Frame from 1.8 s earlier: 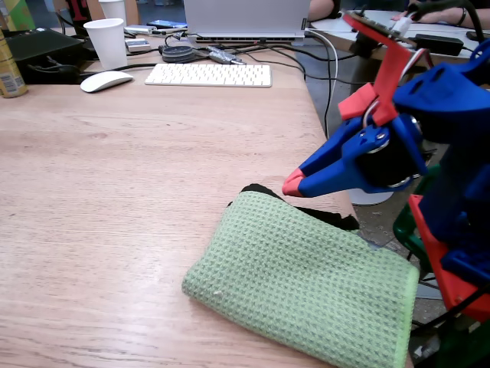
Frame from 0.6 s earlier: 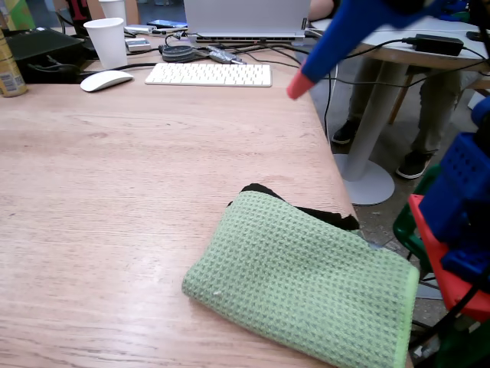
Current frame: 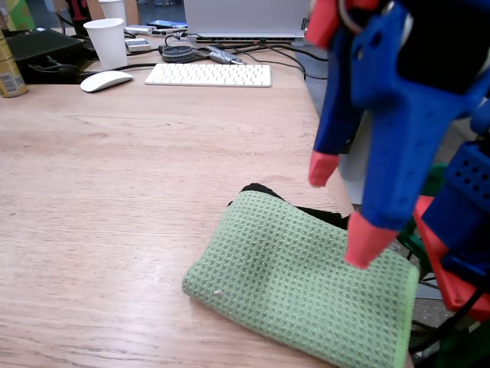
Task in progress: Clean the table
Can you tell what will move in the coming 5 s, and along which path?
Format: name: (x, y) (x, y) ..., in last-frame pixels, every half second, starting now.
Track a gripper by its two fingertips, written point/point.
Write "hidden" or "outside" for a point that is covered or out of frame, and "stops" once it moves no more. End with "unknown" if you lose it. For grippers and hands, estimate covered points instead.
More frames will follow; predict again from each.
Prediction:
folded green cloth: (308, 278) (301, 280) (294, 282) (293, 248) (297, 191) (301, 135) (266, 154) (222, 192) (178, 230) (204, 191) (230, 153)
blue gripper with red tips: (355, 265)/(316, 183) (324, 278)/(301, 204) (293, 291)/(285, 224) (284, 259)/(283, 208) (290, 197)/(291, 167) (297, 134)/(299, 127) (260, 147)/(263, 141) (213, 178)/(217, 170) (166, 209)/(171, 198) (196, 176)/(200, 168) (225, 144)/(228, 139)

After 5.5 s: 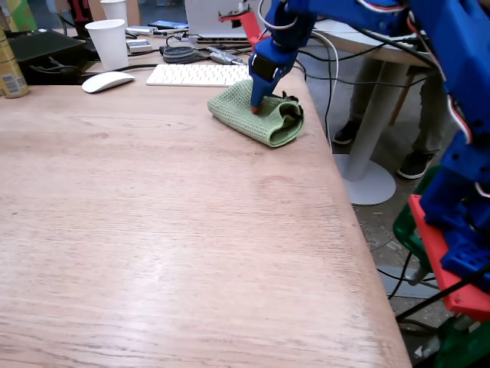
folded green cloth: (256, 114) (234, 38) (67, 119) (82, 160) (96, 202) (111, 244) (204, 165) (281, 102) (295, 106) (298, 206) (300, 282)
blue gripper with red tips: (254, 112)/(256, 109) (231, 21)/(234, 18) (64, 97)/(72, 90) (82, 144)/(88, 136) (100, 190)/(105, 182) (117, 237)/(121, 228) (206, 158)/(209, 152) (279, 93)/(281, 89) (288, 89)/(286, 80) (297, 190)/(290, 169) (299, 254)/(290, 227)

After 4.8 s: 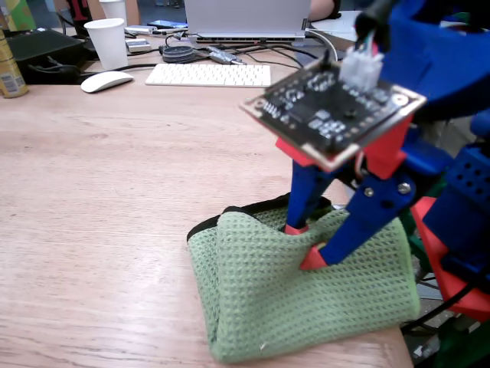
folded green cloth: (299, 280) (303, 286) (307, 292) (310, 297) stops
blue gripper with red tips: (302, 267)/(292, 237) (295, 234)/(288, 213) (287, 202)/(285, 190) (281, 176)/(282, 171) stops

